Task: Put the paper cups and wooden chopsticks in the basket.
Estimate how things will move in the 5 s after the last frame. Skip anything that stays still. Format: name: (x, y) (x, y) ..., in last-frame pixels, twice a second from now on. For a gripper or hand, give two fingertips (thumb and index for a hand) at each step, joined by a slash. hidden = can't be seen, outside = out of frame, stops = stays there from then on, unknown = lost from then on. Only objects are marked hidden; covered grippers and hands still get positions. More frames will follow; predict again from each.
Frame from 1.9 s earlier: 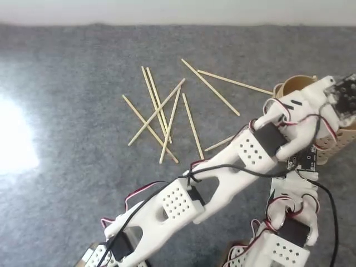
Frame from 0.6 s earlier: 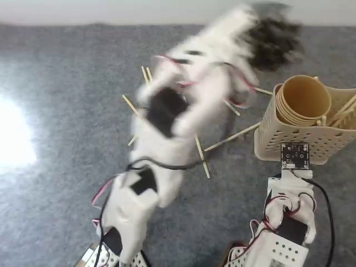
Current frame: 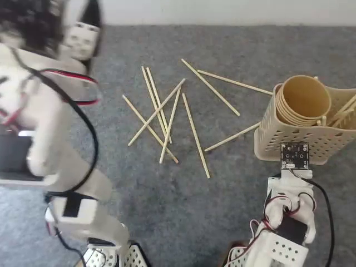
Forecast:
left gripper: (47, 0)/(95, 0) (24, 44)/(62, 49) (89, 100)/(114, 112) (111, 123)/(135, 137) (129, 131)/(150, 146) (138, 116)/(152, 130) (146, 115)/(157, 127) (147, 117)/(158, 128) (149, 120)/(159, 130) (151, 120)/(154, 123) (148, 118)/(151, 121)

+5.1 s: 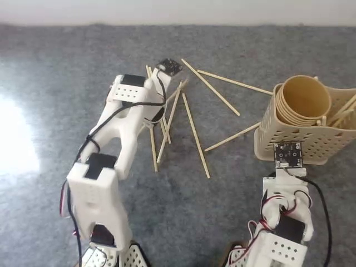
wooden chopstick: (159, 110) (158, 89) (158, 68) (166, 73) (180, 83) (176, 71) (206, 84) (266, 84) (316, 57) (350, 68) hidden
left gripper: (148, 118)/(151, 120) (143, 104)/(146, 107) (138, 91)/(141, 93) (140, 101)/(144, 104) (157, 113)/(162, 116) (165, 107)/(172, 110) (194, 108)/(201, 111) (244, 99)/(250, 105) (299, 71)/(305, 77) (346, 85)/(350, 91) (355, 109)/(355, 113)
right gripper: (284, 165)/(288, 165) (282, 164)/(286, 164) (280, 164)/(284, 164) (280, 164)/(284, 164) (280, 164)/(284, 164) (280, 164)/(284, 164) (280, 164)/(284, 164) (280, 164)/(284, 164) (280, 164)/(284, 164) (279, 164)/(283, 164) (277, 163)/(280, 163)

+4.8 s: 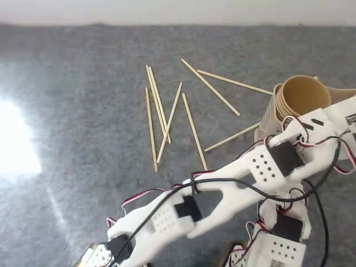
left gripper: (355, 108)/(355, 113) (355, 109)/(355, 113) (351, 102)/(355, 117) (335, 53)/(345, 77) (266, 19)/(286, 51) (172, 3)/(208, 18) (42, 16)/(91, 23) (95, 92)/(126, 99) (107, 115)/(135, 121) (121, 135)/(144, 141) (130, 149)/(147, 154)
right gripper: (277, 164)/(281, 164) (276, 163)/(280, 163) (275, 163)/(279, 163) (275, 163)/(279, 163) (275, 163)/(279, 163) (275, 163)/(279, 163) (274, 163)/(278, 162) (278, 161)/(282, 161) (286, 151)/(290, 150) (298, 139)/(302, 139) (314, 106)/(319, 105)

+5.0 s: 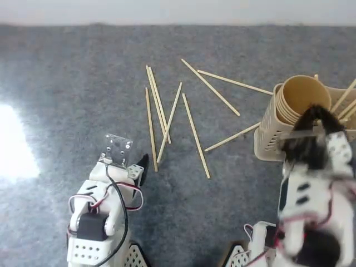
wooden chopstick: (211, 87) (211, 87) (211, 87) (211, 87) (211, 87) (210, 87) (209, 78) hidden hidden hidden hidden
left gripper: (130, 149)/(147, 154) (112, 149)/(116, 149) stops
right gripper: (314, 106)/(319, 105) (258, 86)/(273, 81) (233, 91)/(247, 83) (214, 96)/(226, 86) (217, 99)/(227, 91) (220, 101)/(227, 96) (224, 91)/(227, 89) (251, 55)/(254, 53) outside outside (355, 111)/(355, 113)

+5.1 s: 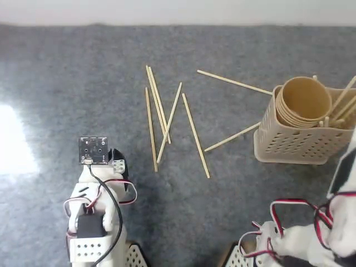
wooden chopstick: hidden hidden (354, 130) hidden hidden (332, 112) stops
right gripper: (355, 111)/(355, 113) (355, 116)/(355, 118) (354, 116)/(355, 118) (355, 101)/(355, 103) (354, 100)/(355, 102) (352, 101)/(355, 109) (313, 99)/(323, 99) (274, 96)/(290, 89) (243, 100)/(258, 86) (238, 91)/(247, 75) (240, 89)/(247, 77)

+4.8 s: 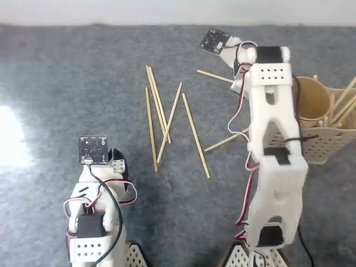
wooden chopstick: (236, 82) (236, 82) (236, 82) (237, 85) (230, 90) (225, 74) hidden hidden hidden hidden hidden
right gripper: (239, 89)/(247, 76) (240, 90)/(247, 79) (242, 89)/(246, 82) (243, 90)/(245, 87) (239, 96)/(241, 93) (236, 81)/(238, 78) (237, 48)/(240, 44) (305, 32)/(309, 29) outside outside outside
human hand: outside (269, 260)/(267, 250) (273, 263)/(261, 259) outside outside outside outside outside outside outside outside

